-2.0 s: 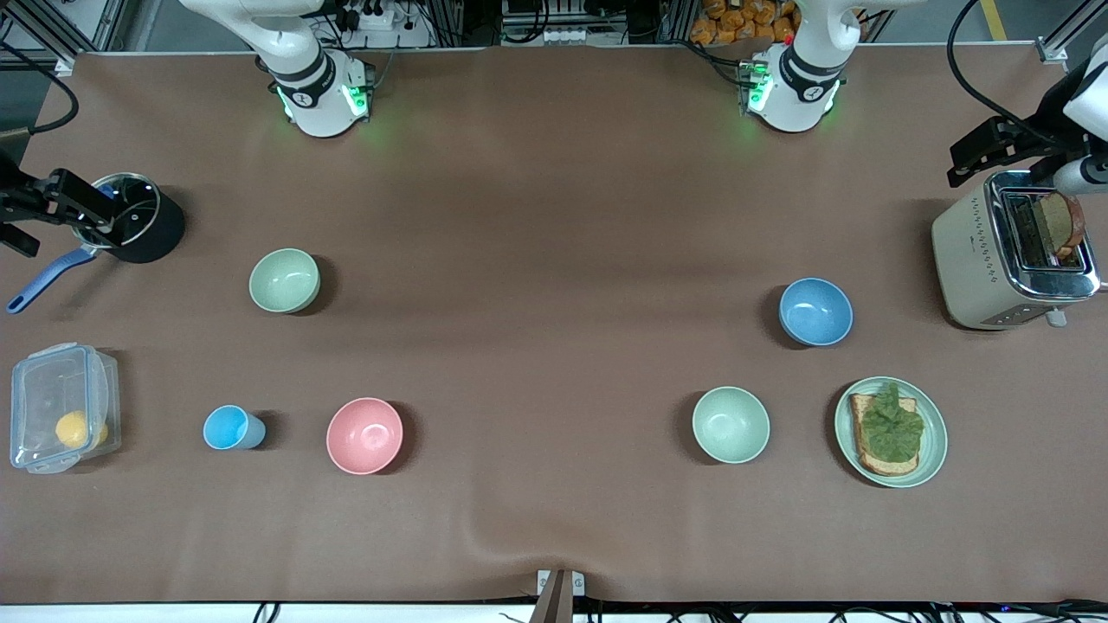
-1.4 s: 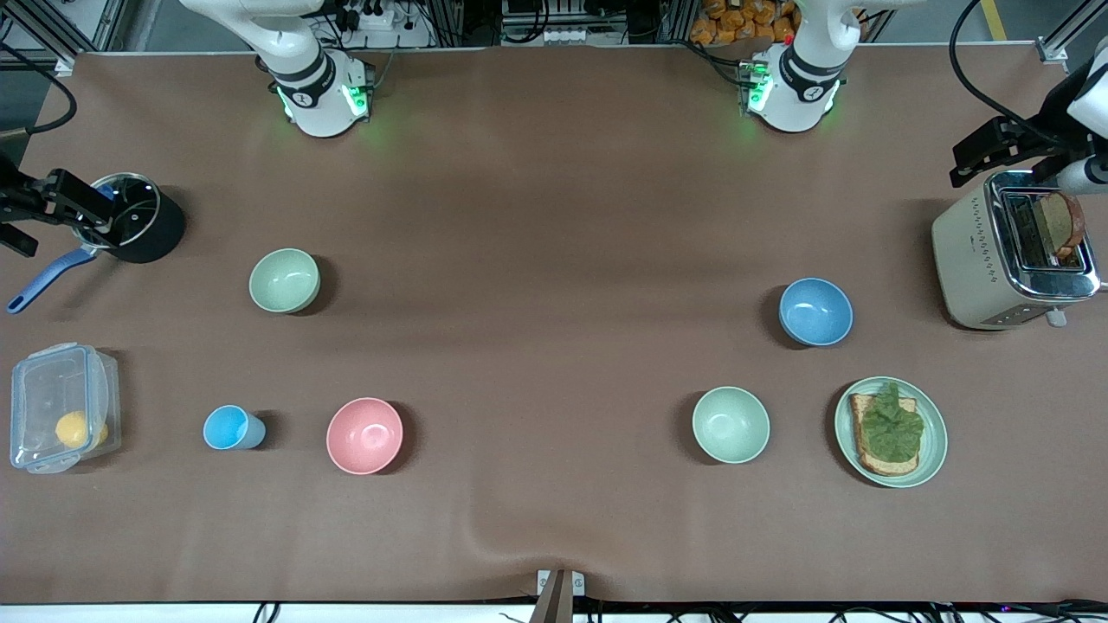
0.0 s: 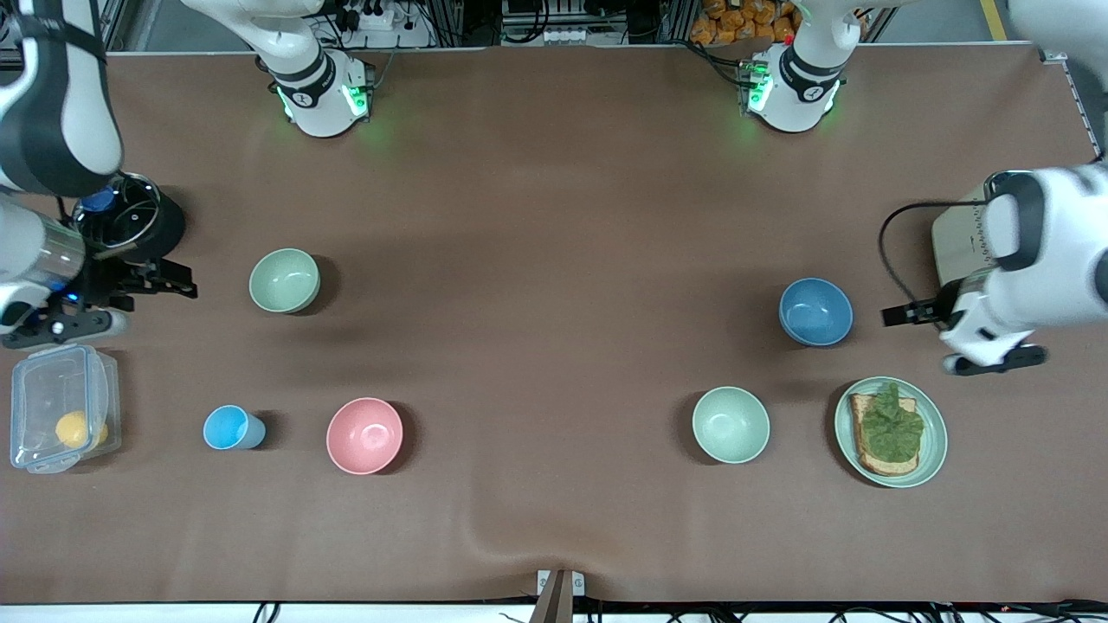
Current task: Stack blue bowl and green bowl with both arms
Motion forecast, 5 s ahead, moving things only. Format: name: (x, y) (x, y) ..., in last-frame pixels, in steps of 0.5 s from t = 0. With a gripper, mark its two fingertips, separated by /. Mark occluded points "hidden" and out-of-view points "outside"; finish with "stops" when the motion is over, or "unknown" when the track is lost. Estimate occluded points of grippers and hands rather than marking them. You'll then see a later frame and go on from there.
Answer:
green bowl: (284, 280) (284, 280) (284, 280) (284, 280) (286, 280) (296, 279) (317, 280) (374, 279) (447, 272) (496, 260) (534, 263)
blue bowl: (815, 311) (815, 311) (815, 311) (815, 311) (815, 311) (815, 311) (815, 312) (816, 320) (817, 325) (825, 338) (814, 346)
robot's left gripper: (886, 319)/(937, 310) (852, 313)/(899, 306) (834, 311)/(878, 305) (827, 315)/(868, 309) (826, 314)/(864, 309) (831, 317)/(860, 313) (837, 317)/(853, 315) (844, 316)/(846, 316) (846, 322)/(848, 321) (857, 337)/(860, 337) (847, 345)/(850, 345)
robot's right gripper: (134, 304)/(193, 292) (188, 304)/(238, 292) (206, 302)/(251, 285) (219, 303)/(259, 287) (257, 299)/(278, 291) (267, 293)/(270, 292) (295, 292)/(297, 291) (348, 290)/(351, 289) (419, 275)/(422, 275) (468, 260)/(470, 260) (506, 262)/(508, 262)

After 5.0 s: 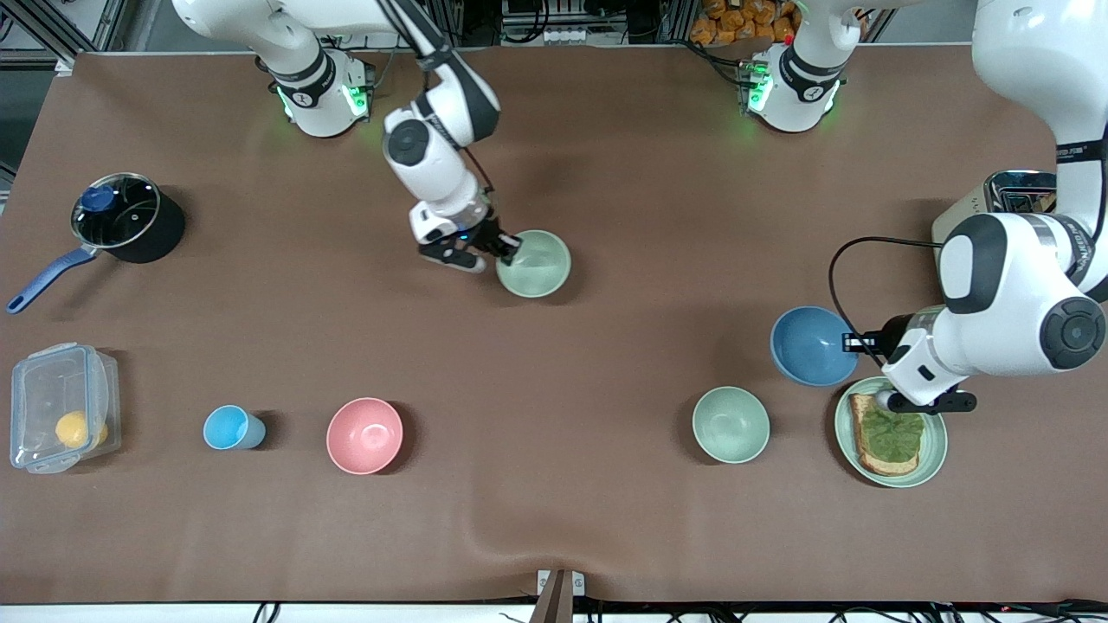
green bowl: (533, 263) (557, 264) (573, 267) stops
blue bowl: (814, 346) (805, 339) (801, 335) (789, 333) (774, 332) (762, 325) (730, 313) (663, 293) (617, 272) (598, 263) (579, 254)
robot's left gripper: (848, 345)/(851, 345) (834, 337)/(837, 337) (838, 333)/(841, 333) (824, 331)/(827, 331) (805, 329)/(808, 329) (804, 324)/(807, 324) (764, 306)/(767, 306) (695, 284)/(698, 283) (644, 261)/(646, 260) (619, 246)/(622, 245) (605, 243)/(607, 242)
robot's right gripper: (504, 262)/(507, 262) (540, 260)/(542, 261) (550, 262)/(553, 262) (543, 265)/(558, 270) (526, 260)/(562, 274) (493, 250)/(527, 276) (483, 261)/(504, 299) (498, 269)/(511, 310) (511, 271)/(520, 311) (527, 270)/(534, 311) (533, 272)/(539, 312)

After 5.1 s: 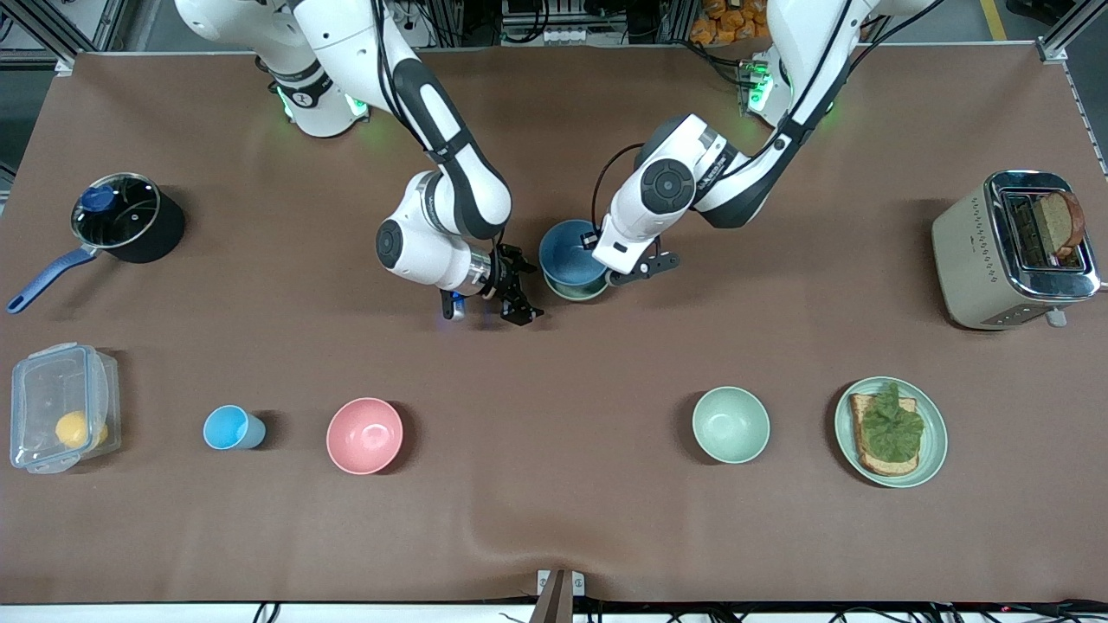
robot's left gripper: (603, 243)/(606, 243) (602, 246)/(604, 245) (601, 251)/(609, 249) (591, 259)/(616, 250) (603, 257)/(648, 239) (667, 255)/(718, 234) (719, 263)/(775, 246) (770, 255)/(830, 238) (805, 247)/(867, 229) (842, 247)/(905, 228) (876, 246)/(941, 232)
robot's right gripper: (534, 271)/(540, 312) (535, 273)/(540, 313) (535, 272)/(541, 313) (536, 272)/(542, 312) (536, 272)/(542, 312) (523, 279)/(533, 318) (463, 271)/(481, 310) (391, 259)/(416, 298) (325, 253)/(355, 292) (204, 260)/(235, 298) (117, 258)/(153, 280)

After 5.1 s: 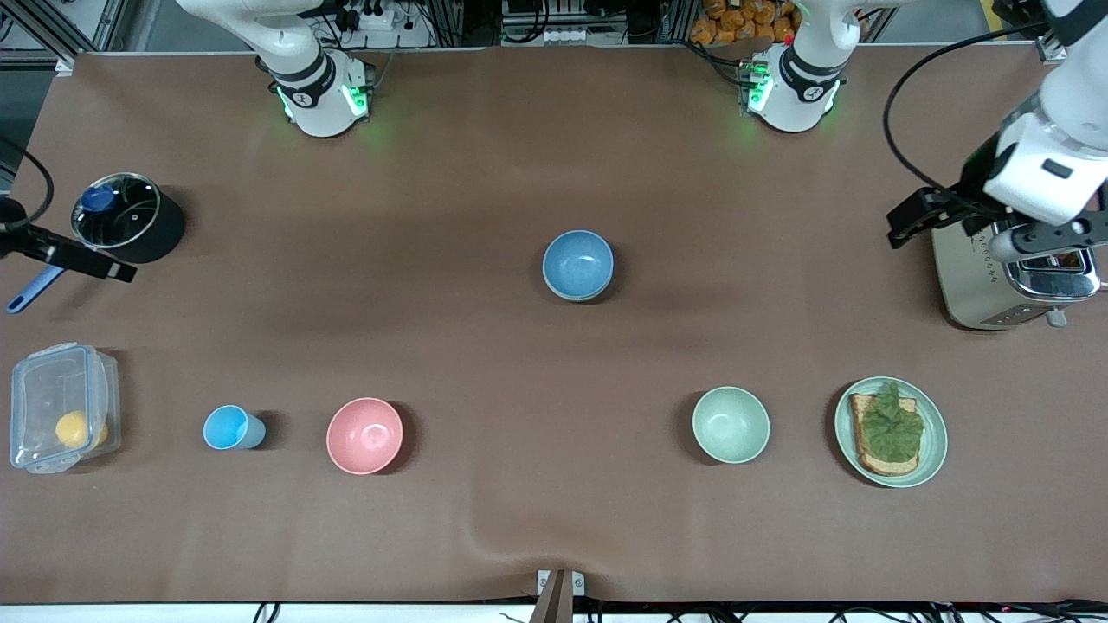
robot's left gripper: (893, 243)/(960, 231) (919, 234)/(989, 225) (945, 206)/(1018, 195) (945, 201)/(1018, 190) (946, 199)/(1019, 188) (945, 199)/(1018, 188) (947, 199)/(1020, 188) (947, 198)/(1020, 187) (951, 196)/(1024, 185) stops
robot's right gripper: (91, 256)/(134, 275) (65, 225)/(120, 234) (47, 232)/(104, 242) (38, 230)/(104, 241) (39, 232)/(111, 241) (40, 235)/(111, 243) (39, 235)/(110, 244) stops

